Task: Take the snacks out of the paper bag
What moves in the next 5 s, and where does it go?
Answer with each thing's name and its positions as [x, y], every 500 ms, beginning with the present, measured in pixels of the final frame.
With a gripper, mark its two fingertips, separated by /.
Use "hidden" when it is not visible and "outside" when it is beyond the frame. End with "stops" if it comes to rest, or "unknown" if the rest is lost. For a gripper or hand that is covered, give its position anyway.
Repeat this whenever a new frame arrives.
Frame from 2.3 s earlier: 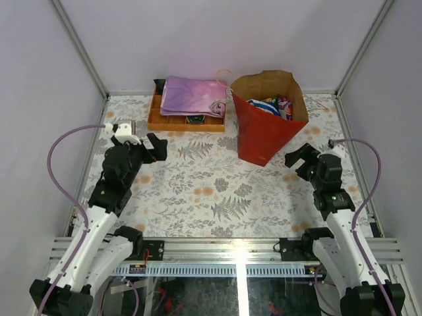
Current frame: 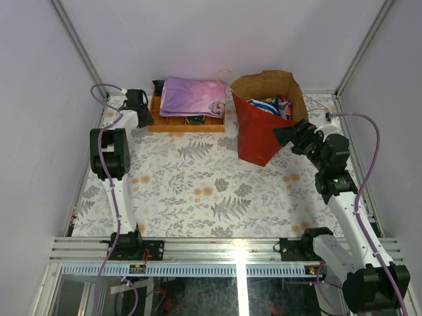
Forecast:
wooden tray: [187, 111] [172, 121] [155, 133] [138, 145] [121, 157] [113, 162] stops
folded purple cloth: [193, 97] [175, 108] [155, 120] [135, 132] [115, 144] [106, 150] stops
robot's left gripper: [147, 124]/[149, 123] [144, 138]/[145, 138] [134, 164]/[134, 164] [131, 188]/[131, 187] [130, 199]/[130, 196] [127, 183]/[133, 160] [204, 126]/[227, 122] [219, 87]/[241, 83] [206, 92]/[226, 86] [214, 87]/[226, 81] [214, 76]/[214, 76]
robot's right gripper: [273, 129]/[288, 135] [274, 129]/[288, 135] [272, 132]/[286, 138] [267, 136]/[282, 141] [265, 139]/[280, 143] [264, 140]/[279, 143] [280, 122]/[299, 127] [279, 130]/[299, 135] [277, 133]/[297, 139] stops

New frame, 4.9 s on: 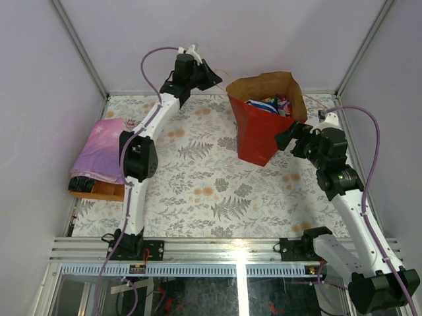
red paper bag: [266, 115] [234, 109] [211, 105] [213, 108] [218, 111] [218, 111] [217, 110] [209, 112] [204, 115] [210, 126] [221, 140]
blue Doritos bag: [262, 115] [232, 109] [207, 105] [211, 107] [217, 109] [218, 109] [216, 109] [210, 110] [206, 117] [211, 127] [220, 139]
green Fox's candy bag: [270, 105] [243, 100] [219, 96] [219, 98] [223, 99] [224, 99] [222, 98] [220, 103] [216, 107] [221, 115] [232, 125]
purple candy bag: [283, 109] [254, 104] [229, 101] [229, 105] [233, 107] [233, 107] hidden [228, 110] [225, 117] [229, 128] [236, 139]
robot's left gripper: [218, 78]/[218, 78] [195, 64]/[195, 64] [174, 57]/[174, 57] [217, 68]/[217, 68] [226, 75]/[226, 75] [229, 77]/[229, 77] [228, 76]/[228, 76] [219, 84]/[219, 84] [206, 95]/[206, 95] [208, 94]/[208, 94] [235, 111]/[235, 111]
robot's right gripper: [275, 135]/[295, 141] [273, 135]/[292, 140] [262, 137]/[281, 141] [252, 117]/[269, 124] [240, 107]/[254, 113] [221, 117]/[236, 108] [218, 134]/[221, 132] [188, 144]/[188, 144] [171, 158]/[178, 151] [201, 150]/[219, 136] [257, 152]/[274, 159]

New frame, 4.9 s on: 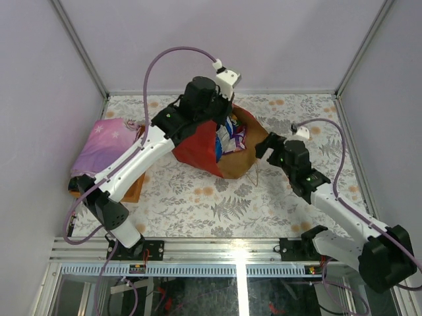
red paper bag: [221, 140] [222, 140] [209, 132] [201, 127] stops
blue Doritos bag: [220, 138] [221, 140] [212, 133] [206, 129] [206, 128] [206, 128] [206, 128] [206, 128] [207, 128] [218, 146] [244, 156]
green Fox's candy bag: [231, 125] [233, 126] hidden hidden [216, 118] stops
purple candy bag: [236, 139] [237, 139] [227, 133] [219, 129] stops
robot's left gripper: [233, 109]/[233, 109] [236, 115]/[236, 115] [226, 121]/[226, 121] [204, 109]/[204, 109] [198, 109]/[198, 109] [199, 110]/[199, 110] [200, 110]/[200, 110] [201, 110]/[201, 110] [201, 110]/[201, 110] [198, 109]/[198, 109] [196, 108]/[196, 108]
robot's right gripper: [255, 145]/[274, 151] [246, 169]/[255, 175] [228, 160]/[228, 160] [214, 144]/[224, 153] [235, 148]/[252, 151] [236, 158]/[254, 159] [208, 143]/[221, 150] [199, 133]/[209, 141] [199, 131]/[199, 131] [214, 142]/[214, 142] [258, 148]/[258, 148]

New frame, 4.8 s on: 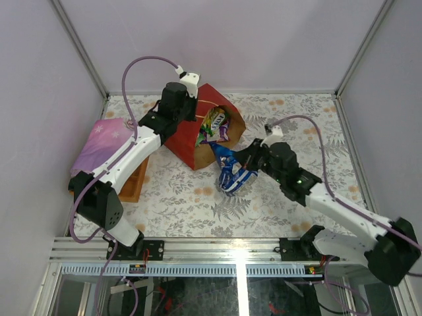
blue Doritos bag: [232, 169] [260, 136] [288, 103] [299, 90] [296, 91] [296, 90] [296, 95] [303, 111] [305, 116] [306, 117] [314, 118]
robot's right gripper: [234, 154]/[234, 154] [284, 132]/[284, 132] [309, 97]/[309, 97] [298, 92]/[317, 101] [298, 77]/[316, 86] [300, 108]/[300, 108] [290, 90]/[290, 90] [317, 115]/[320, 133] [307, 79]/[324, 91] [295, 113]/[312, 121] [317, 115]/[332, 127]

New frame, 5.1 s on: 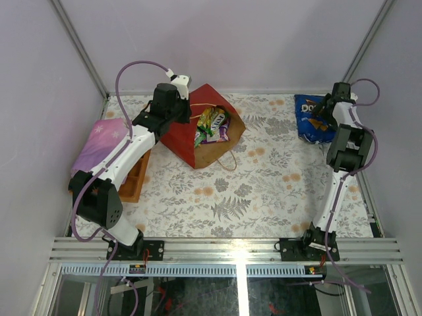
green Fox's candy bag: [202, 130] [202, 130] [202, 130] [200, 130] [200, 130] [199, 130] [204, 131] [231, 135] [259, 138] [267, 119] [288, 98]
robot's right gripper: [316, 116]/[331, 128] [277, 95]/[294, 106] [223, 131]/[235, 140] [203, 132]/[210, 140] [198, 134]/[204, 141] [198, 135]/[203, 140] [198, 137]/[198, 137] [220, 127]/[220, 127] [271, 121]/[271, 121] [271, 98]/[271, 98] [282, 84]/[285, 83]

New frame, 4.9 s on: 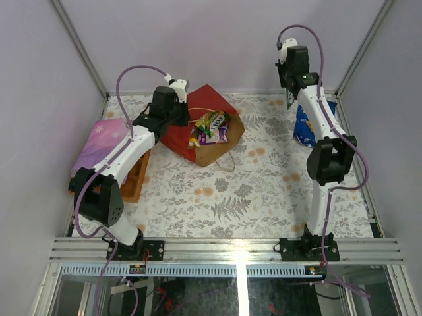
green Fox's candy bag: [290, 95] [277, 111] [276, 111] [275, 111] [272, 112] [272, 112] [267, 112] [262, 112] [268, 111] stops
robot's right gripper: [285, 78]/[287, 78] [259, 128]/[277, 121] [282, 91]/[296, 101] [275, 99]/[291, 106] [271, 100]/[288, 104] [266, 101]/[285, 103] [260, 110]/[278, 109] [261, 123]/[276, 114] [277, 123]/[293, 112] [306, 93]/[328, 94] [319, 118]/[336, 125]

